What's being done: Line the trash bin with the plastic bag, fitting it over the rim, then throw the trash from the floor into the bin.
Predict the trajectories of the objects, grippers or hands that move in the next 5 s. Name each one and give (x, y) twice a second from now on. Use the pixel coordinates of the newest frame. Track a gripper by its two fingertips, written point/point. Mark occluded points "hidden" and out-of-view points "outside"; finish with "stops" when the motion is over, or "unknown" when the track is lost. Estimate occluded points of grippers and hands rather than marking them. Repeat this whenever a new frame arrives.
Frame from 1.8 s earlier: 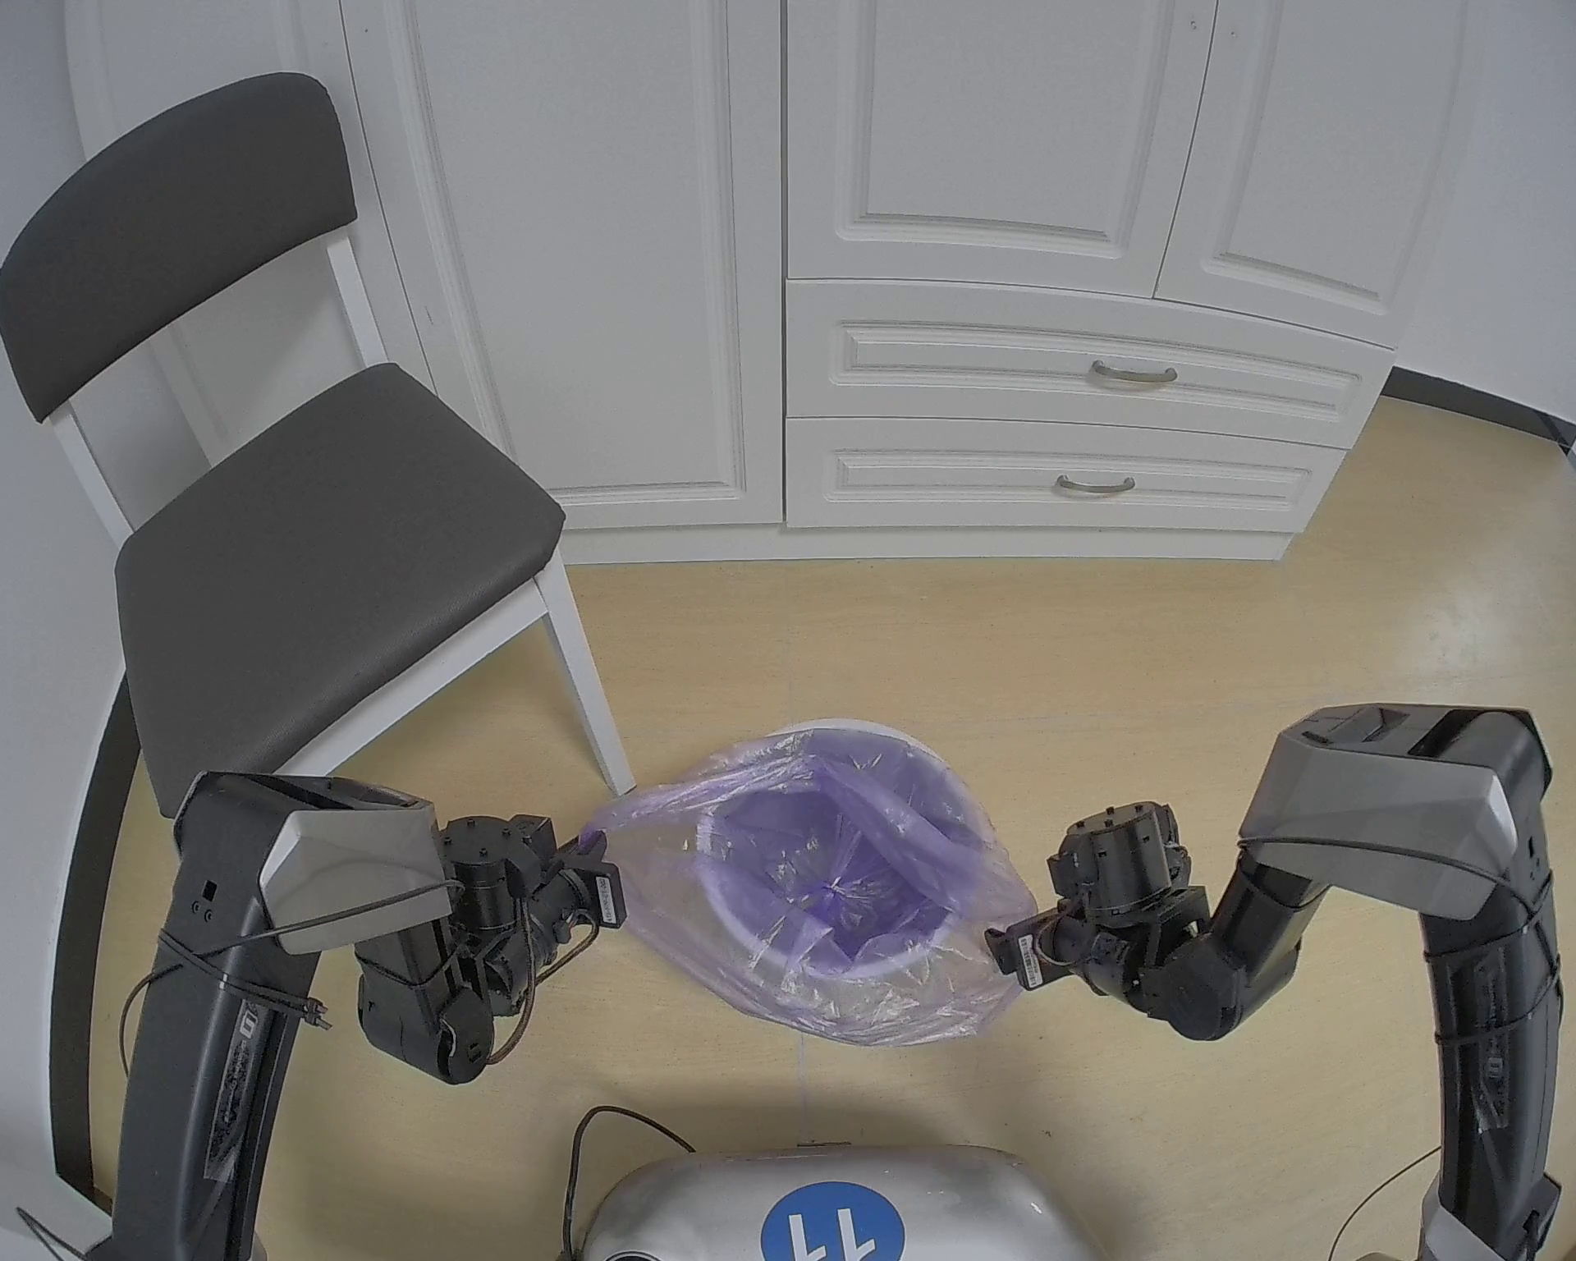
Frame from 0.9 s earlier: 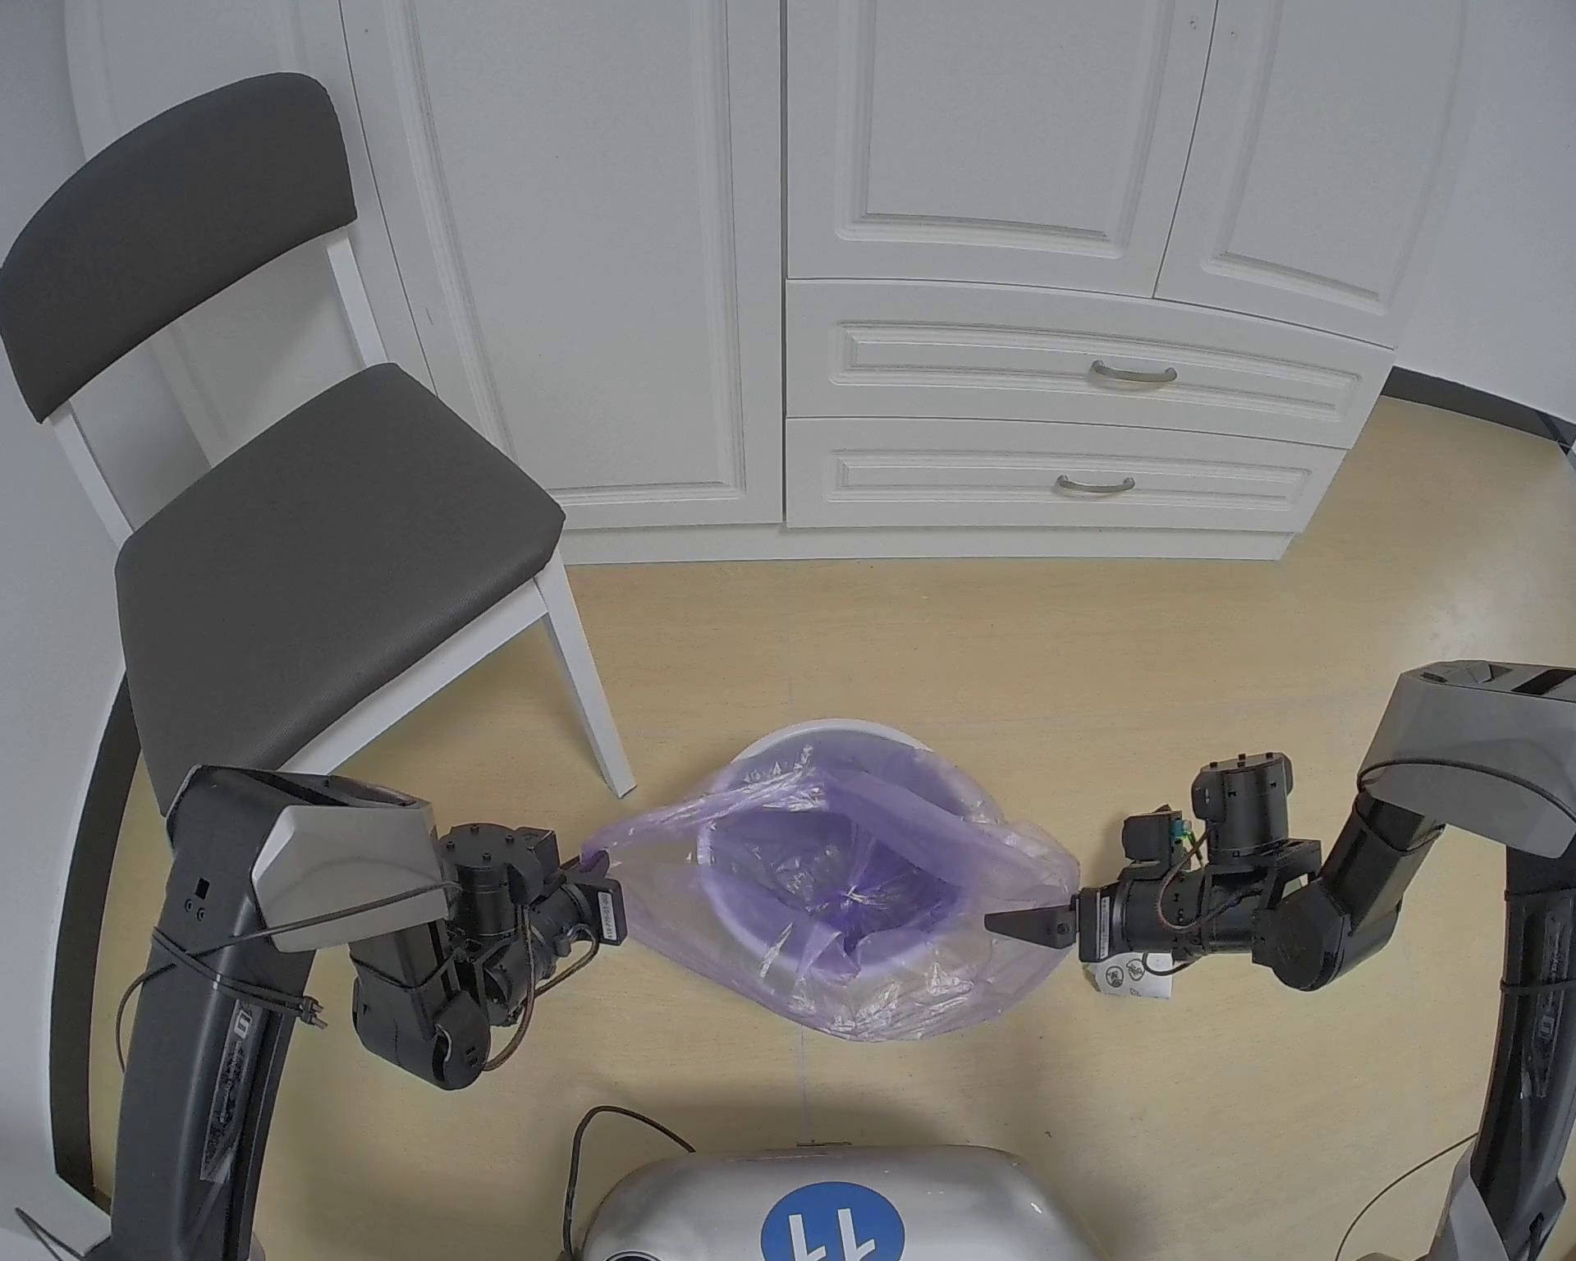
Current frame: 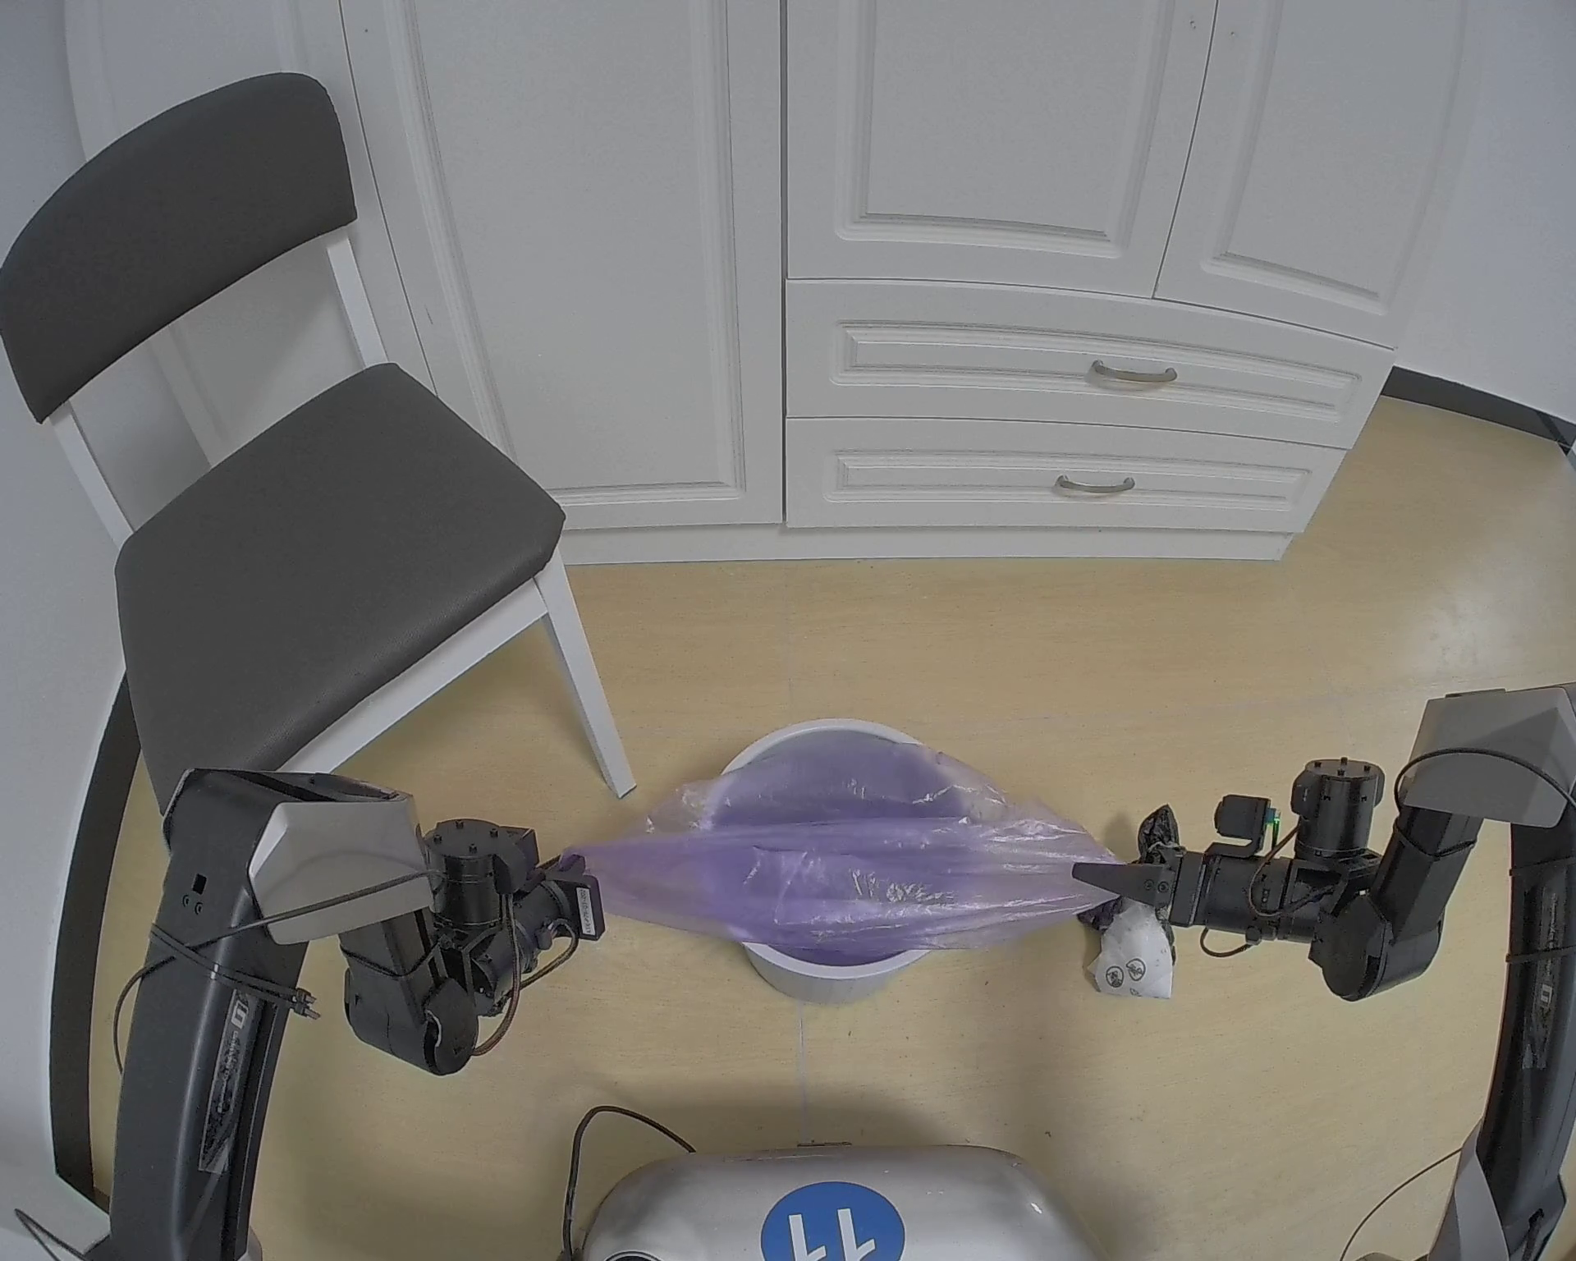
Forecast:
translucent purple plastic bag: (837, 864) (852, 873) (847, 874) (833, 876) (832, 874) (837, 840) stops
robot's left gripper: (575, 864)/(580, 864) (596, 860)/(602, 861) (632, 860)/(637, 861) (588, 868)/(612, 872) (553, 853)/(653, 870) (556, 802)/(661, 819) (621, 727)/(736, 744) (612, 689)/(733, 718) (606, 674)/(735, 708) (644, 732)/(774, 747) (619, 753)/(738, 766)
robot's right gripper: (1079, 873)/(1116, 872) (1043, 834)/(1097, 826) (989, 828)/(1089, 774) (929, 881)/(1027, 819) (957, 821)/(986, 807) (937, 667)/(943, 667) (903, 639)/(932, 646) (885, 630)/(980, 652) (929, 642)/(1036, 647) (964, 691)/(1070, 686) (977, 720)/(1076, 716)

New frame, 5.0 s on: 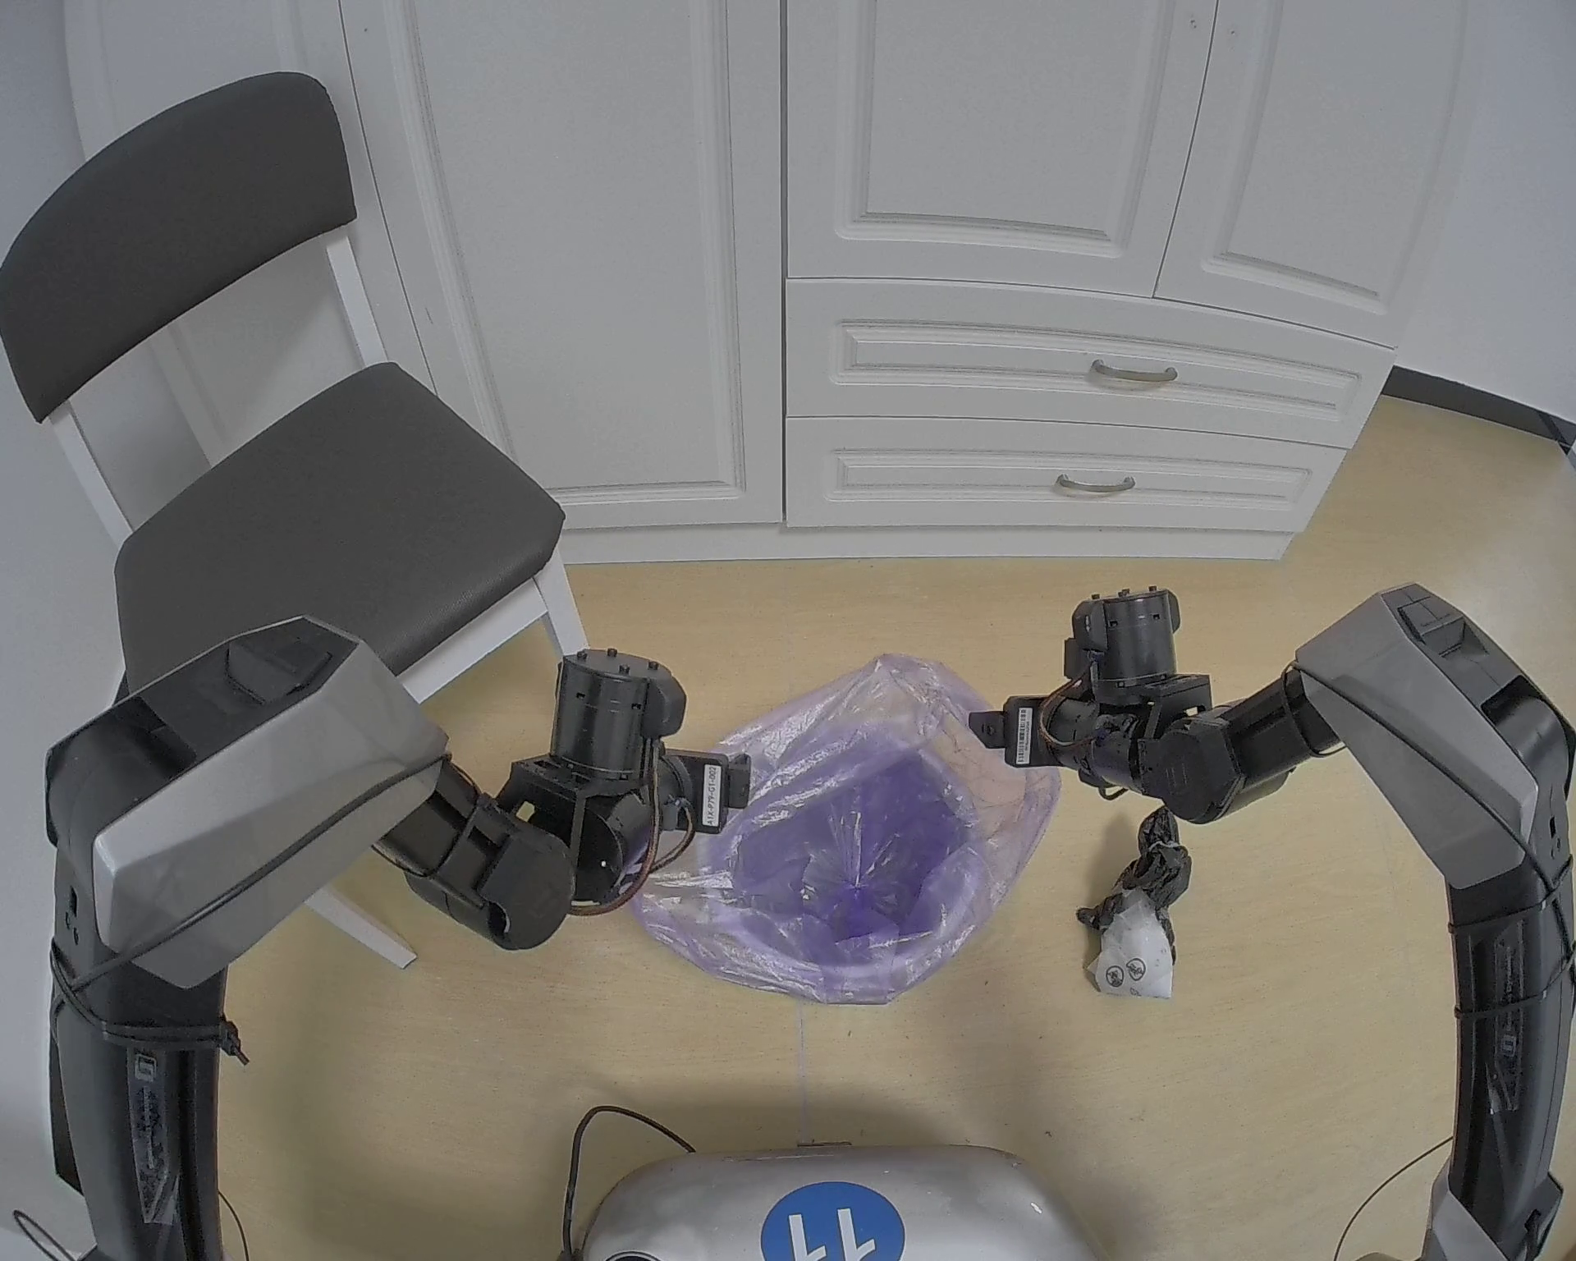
translucent purple plastic bag: (845, 835) (847, 836) (849, 837) (846, 828) (843, 819) (836, 834) (831, 847) (830, 850) (810, 862) (788, 862) (783, 867)
white round trash bin: (832, 859) (832, 859) (832, 859) (832, 859) (832, 859) (834, 858) (836, 857) (837, 857) (818, 862) (795, 864) (787, 863)
robot's left gripper: (619, 753)/(738, 766) (587, 731)/(699, 732) (600, 793)/(715, 821) (577, 773)/(686, 789) (575, 756)/(679, 753) (586, 764)/(685, 751) (559, 805)/(657, 797) (547, 774)/(655, 769) (572, 767)/(687, 765) (591, 788)/(708, 790) (603, 814)/(721, 823)
robot's right gripper: (977, 720)/(1076, 716) (979, 705)/(1076, 709) (983, 756)/(1083, 742) (979, 736)/(1074, 736) (973, 706)/(1062, 724) (955, 739)/(1038, 764) (958, 775)/(1043, 795) (994, 773)/(1089, 780) (971, 876)/(1071, 864) (910, 958)/(1014, 930) (875, 1005)/(980, 971)

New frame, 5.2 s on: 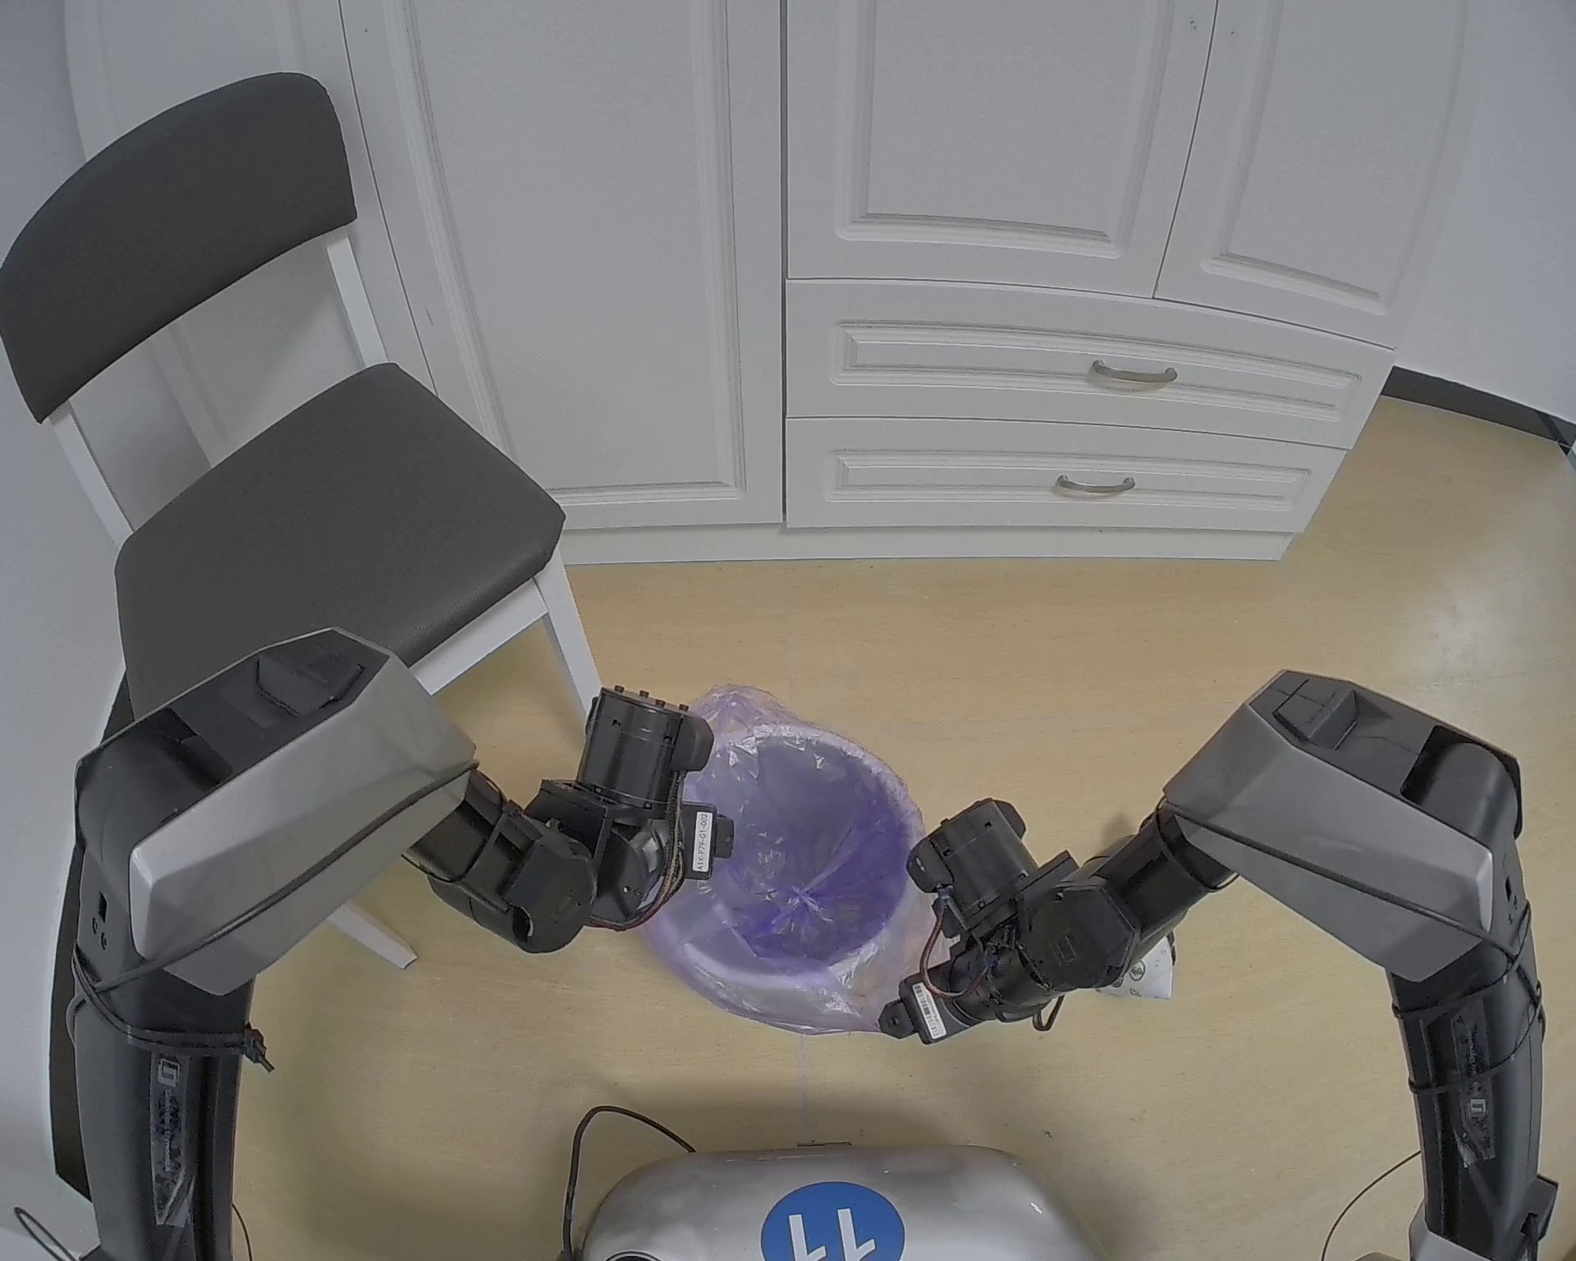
robot's left gripper: (597, 814)/(714, 827) (608, 832)/(726, 853) (535, 836)/(650, 866) (503, 840)/(617, 872) (496, 857)/(605, 891) (516, 878)/(621, 903) (511, 878)/(617, 901) (510, 885)/(614, 911) (513, 896)/(614, 920) (516, 904)/(618, 929) (551, 909)/(655, 932)
robot's right gripper: (890, 1024)/(994, 980) (918, 1007)/(1024, 952) (938, 943)/(1047, 895) (953, 914)/(1060, 870) (952, 918)/(1058, 875) (948, 921)/(1053, 878) (953, 918)/(1057, 877) (954, 930)/(1057, 886) stops

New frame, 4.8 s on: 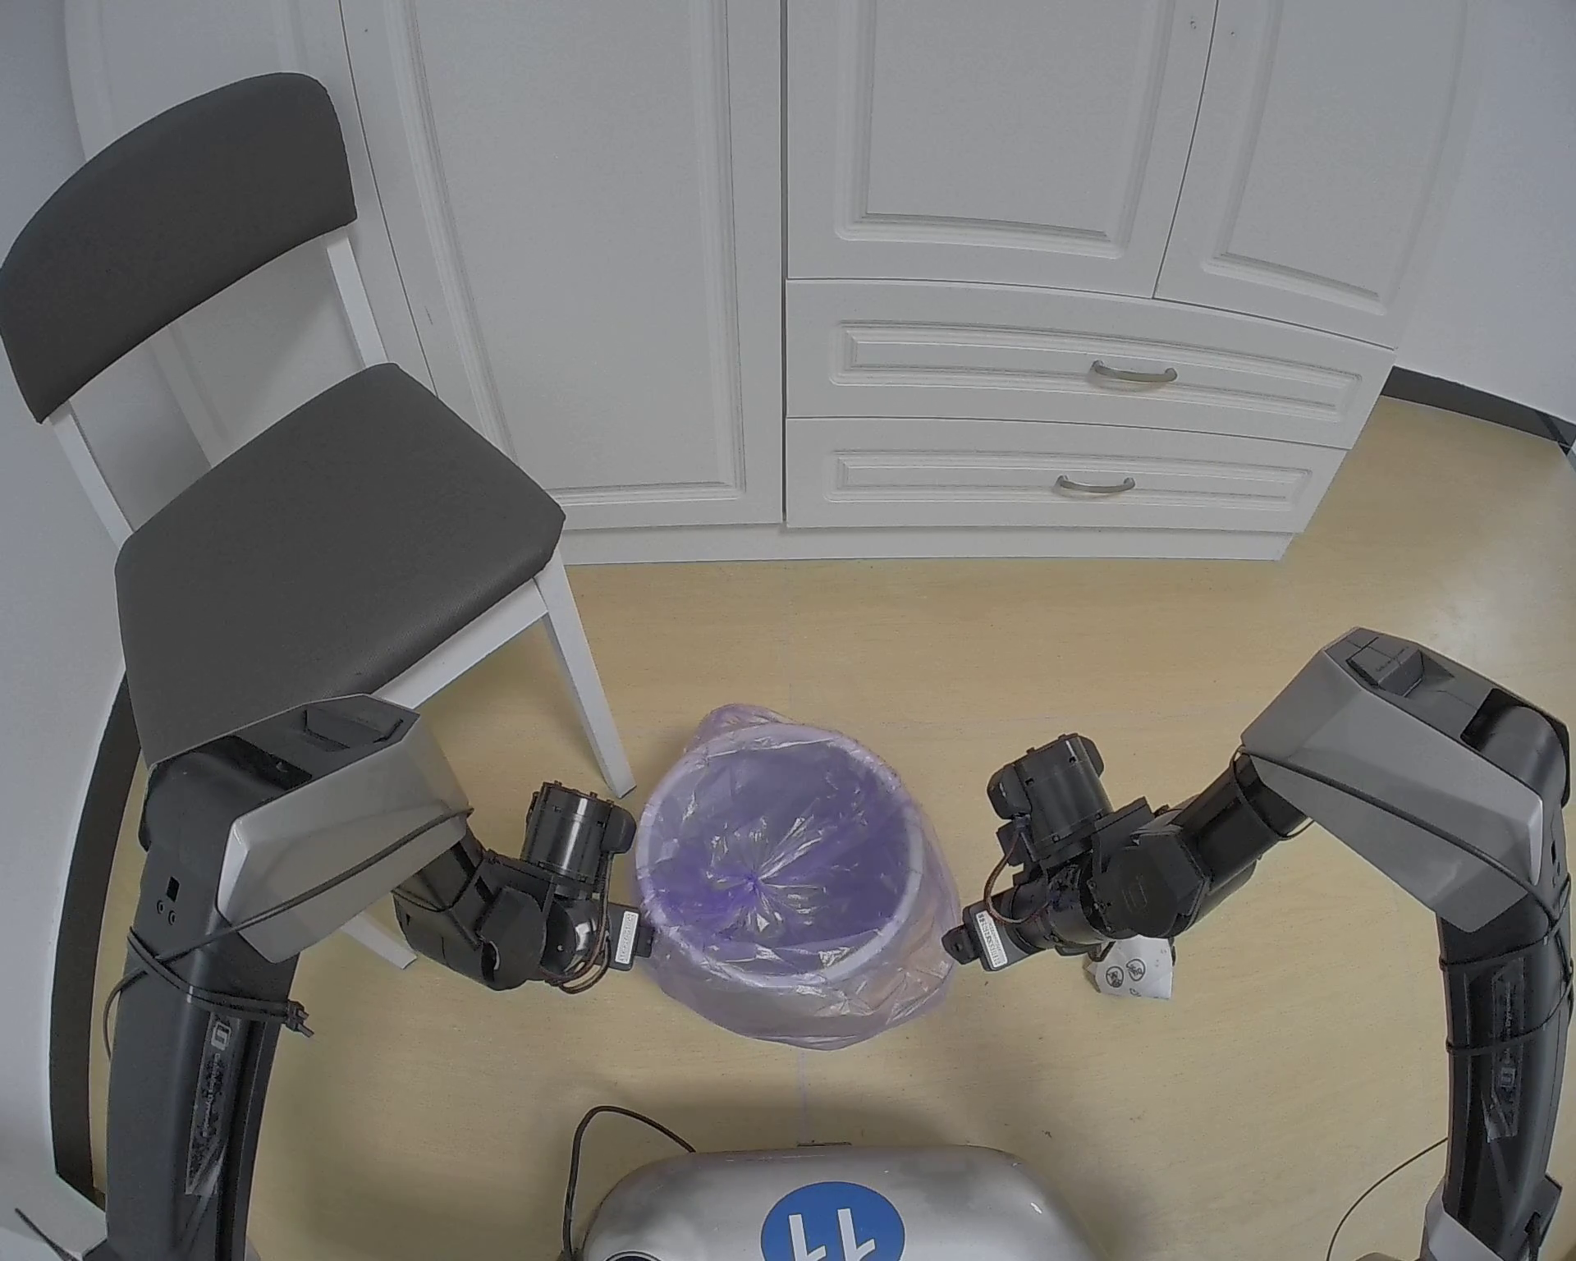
translucent purple plastic bag: (791, 882) (810, 861) (813, 845) (791, 841) (776, 842) (776, 842) (776, 842) (777, 840) stops
white round trash bin: (781, 862) (802, 844) (809, 833) (789, 828) stops
robot's left gripper: (535, 911)/(638, 935) (570, 895)/(675, 912) (583, 852)/(686, 849) (544, 823)/(640, 806) (508, 840)/(604, 846) (528, 851)/(613, 884) (597, 865)/(674, 924) (645, 881)/(653, 888) (620, 828)/(624, 831) (636, 835)/(639, 838) (591, 809)/(661, 859)
robot's right gripper: (954, 942)/(1055, 896) (955, 935)/(1056, 891) (953, 927)/(1053, 885) (940, 933)/(1041, 891) (944, 934)/(1046, 893) (954, 934)/(1054, 895) (957, 928)/(1058, 889) (959, 914)/(1060, 876) (970, 896)/(1070, 862) (981, 881)/(1079, 851) (978, 882)/(1075, 856)

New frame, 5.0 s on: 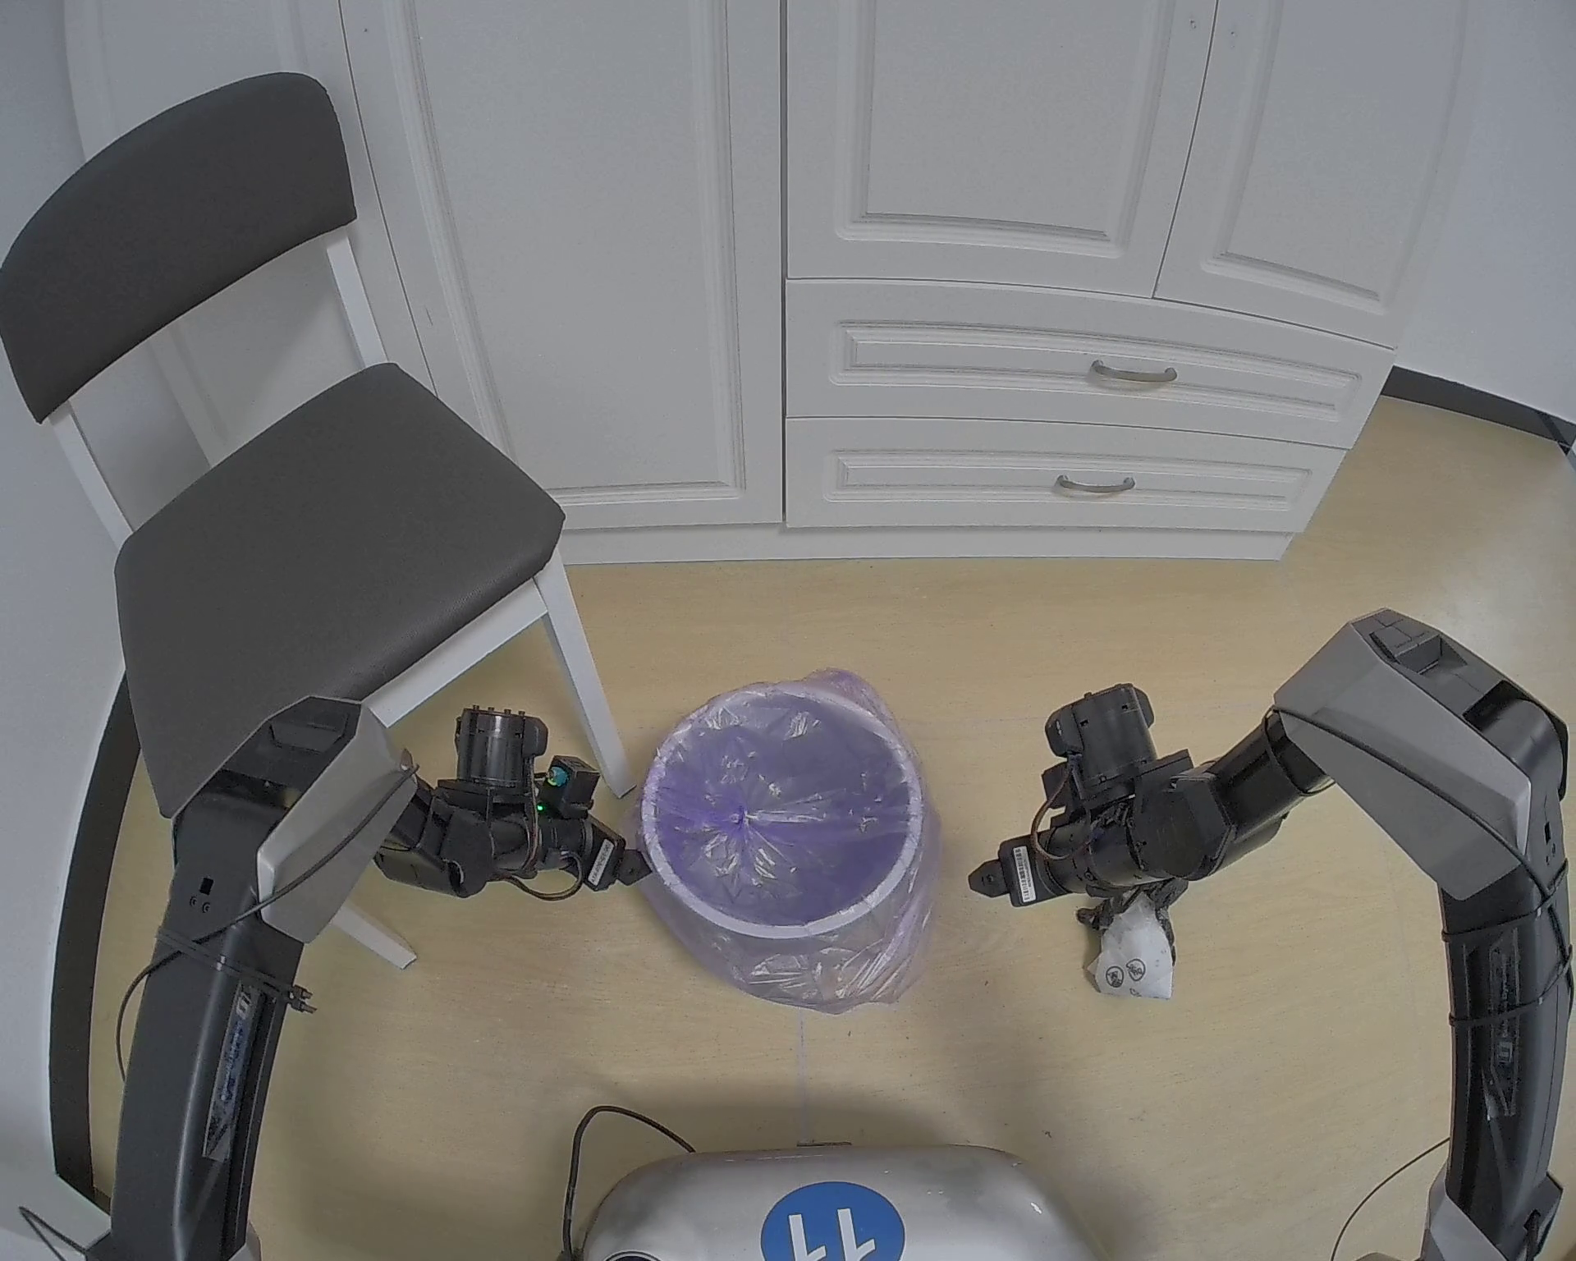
robot's left gripper: (591, 809)/(661, 859) (538, 835)/(617, 889) (508, 824)/(596, 883) (507, 824)/(604, 877) (475, 823)/(583, 858) (465, 838)/(572, 871) (463, 889)/(563, 919) (465, 922)/(561, 950) (463, 921)/(560, 949) (437, 867)/(546, 902) (347, 783)/(475, 831)
robot's right gripper: (978, 882)/(1075, 856) (916, 802)/(1011, 808) (915, 860)/(1003, 854) (927, 886)/(1014, 886) (977, 833)/(1063, 846) (1025, 806)/(1110, 802) (1054, 871)/(1142, 845) (1049, 920)/(1139, 892) (1051, 907)/(1141, 889) (1073, 878)/(1169, 853) (1162, 869)/(1266, 839)

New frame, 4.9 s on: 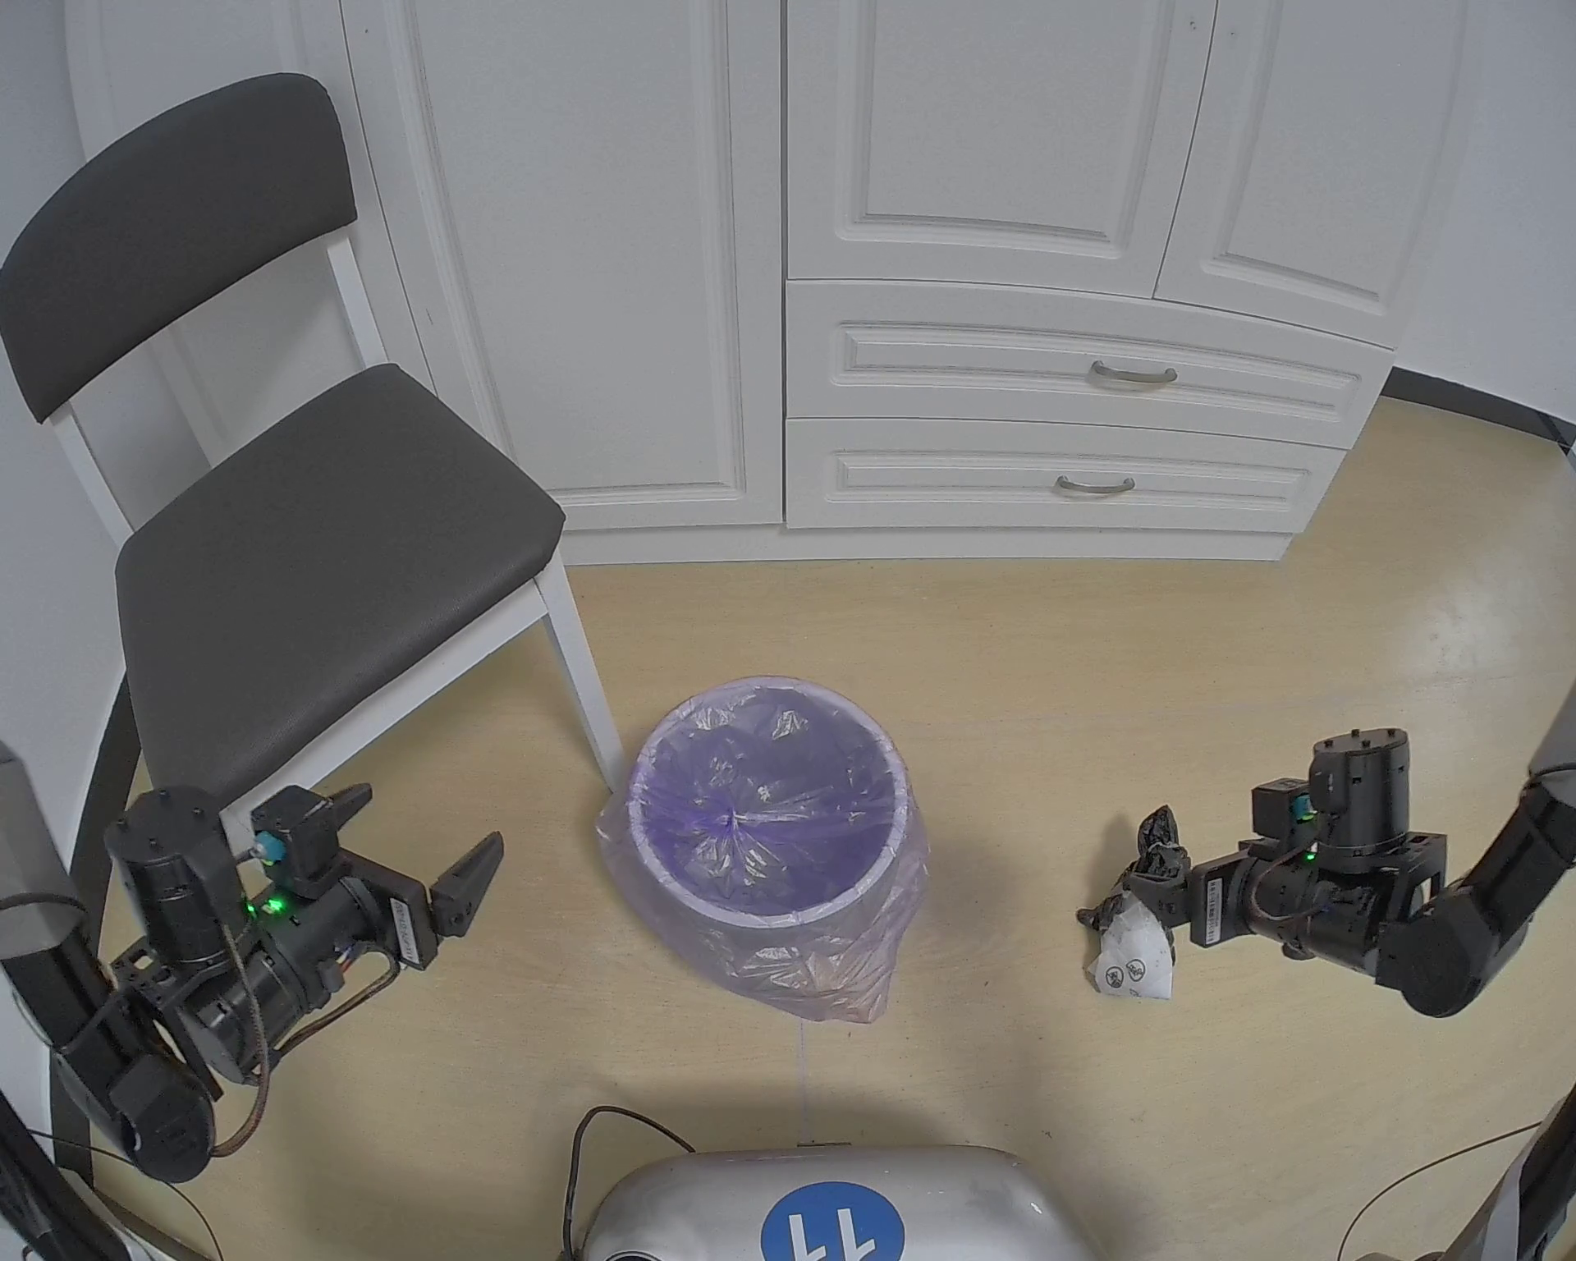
robot's left gripper: (372, 801)/(497, 848) (275, 778)/(405, 825) (181, 759)/(304, 794) (137, 668)/(260, 704) (139, 676)/(261, 713) (136, 678)/(258, 715) (138, 682)/(260, 720) (139, 682)/(263, 726) (136, 673)/(260, 716) (137, 673)/(261, 717) (145, 686)/(271, 734)
robot's right gripper: (1139, 881)/(1241, 849) (1238, 819)/(1342, 796) (1289, 810)/(1391, 794) (1240, 749)/(1336, 760) (1211, 776)/(1300, 789) (1194, 803)/(1278, 817) (1169, 837)/(1246, 853) (1139, 830)/(1211, 853) (1131, 876)/(1205, 890) (1124, 913)/(1199, 920) (1160, 920)/(1164, 920)

